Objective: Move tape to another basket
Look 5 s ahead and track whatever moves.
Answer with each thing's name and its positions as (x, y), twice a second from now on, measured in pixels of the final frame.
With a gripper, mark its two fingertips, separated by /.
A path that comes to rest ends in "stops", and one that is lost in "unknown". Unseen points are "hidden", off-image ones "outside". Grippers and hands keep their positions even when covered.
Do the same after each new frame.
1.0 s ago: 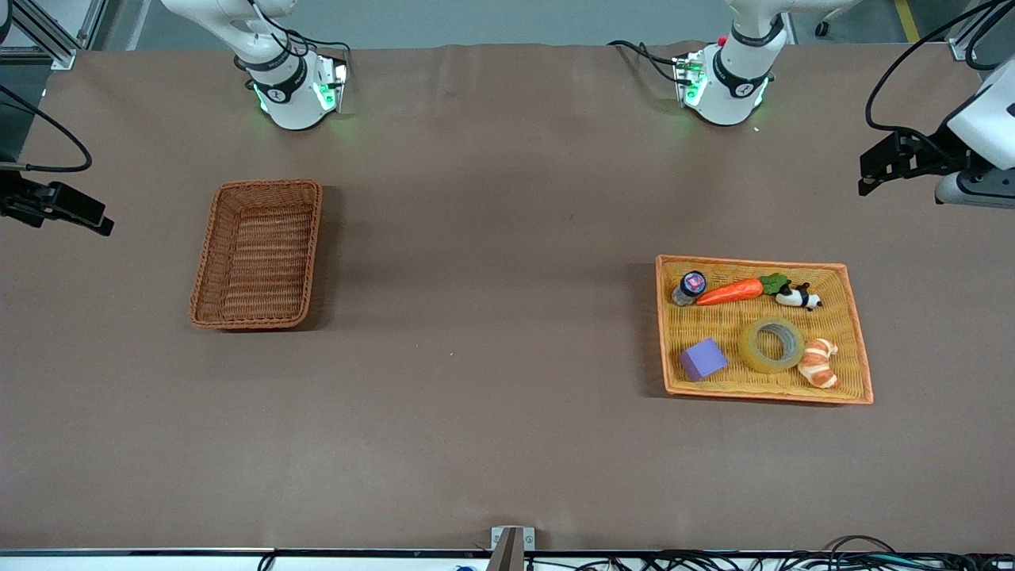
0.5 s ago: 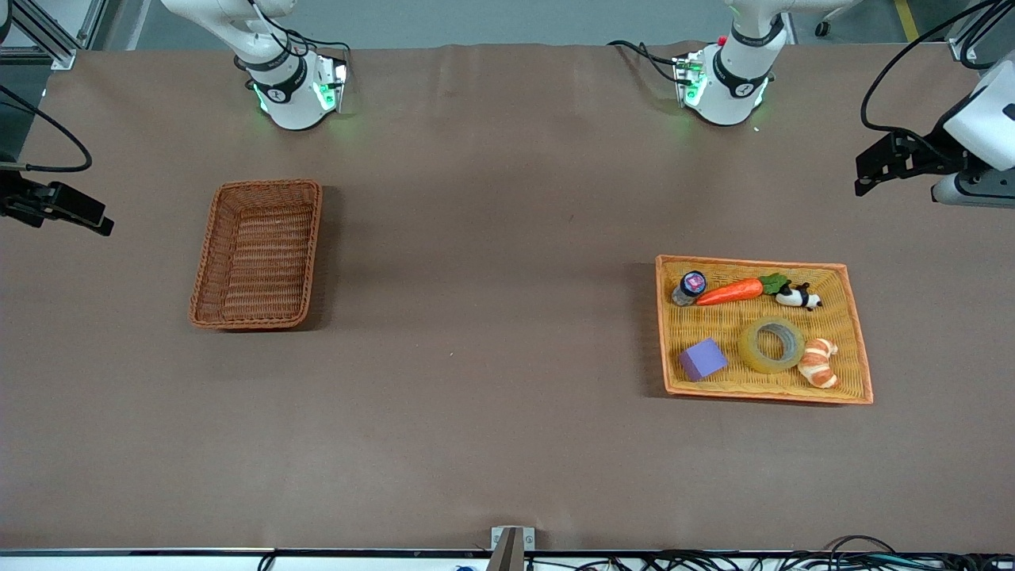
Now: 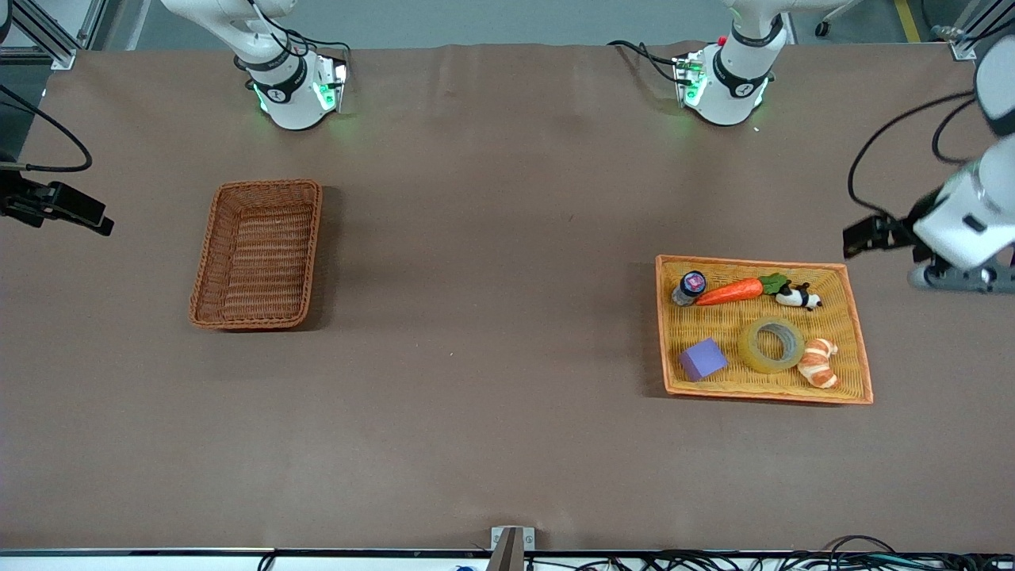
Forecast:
yellowish tape roll: (772, 344) (772, 344) (772, 344) (772, 344) (772, 345) (771, 351) (688, 322) (550, 283) (488, 286) (468, 287) (468, 287)
robot's left gripper: (848, 256)/(911, 260) (821, 330)/(869, 328) (795, 344)/(830, 338) (784, 341)/(813, 336) (784, 338)/(793, 336) (801, 346)/(811, 345) (713, 322)/(725, 323) (560, 274)/(571, 275) (497, 278)/(506, 278) (480, 282)/(495, 283) (507, 299)/(557, 295)
robot's right gripper: (45, 221)/(108, 229) (56, 221)/(119, 227) (66, 217)/(131, 220) (66, 217)/(131, 220) (71, 218)/(134, 220) (66, 220)/(129, 223) (56, 221)/(119, 225) (56, 221)/(119, 226) (55, 222)/(118, 226) (56, 222)/(119, 226) (135, 229)/(196, 226)

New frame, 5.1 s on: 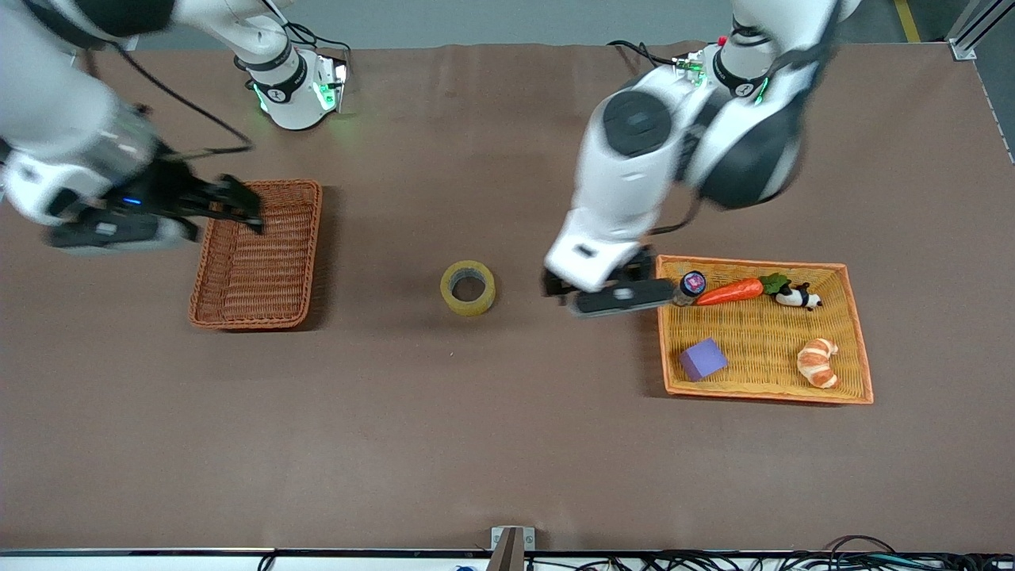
yellowish tape roll: (468, 287) (468, 287) (468, 287) (466, 289) (398, 278) (321, 266) (251, 255) (253, 250) (259, 254) stops
robot's left gripper: (562, 298)/(618, 290) (783, 258)/(856, 256) (851, 232)/(923, 238) (859, 232)/(931, 238) (870, 197)/(945, 203) (866, 187)/(939, 190) stops
robot's right gripper: (201, 236)/(261, 230) (401, 292)/(447, 282) (423, 298)/(462, 287) (437, 297)/(452, 293) (405, 277)/(415, 276) (260, 280)/(271, 277) (219, 259)/(228, 256) (223, 256)/(232, 253) (229, 257)/(242, 253) (169, 255)/(215, 242) (36, 240)/(105, 233)

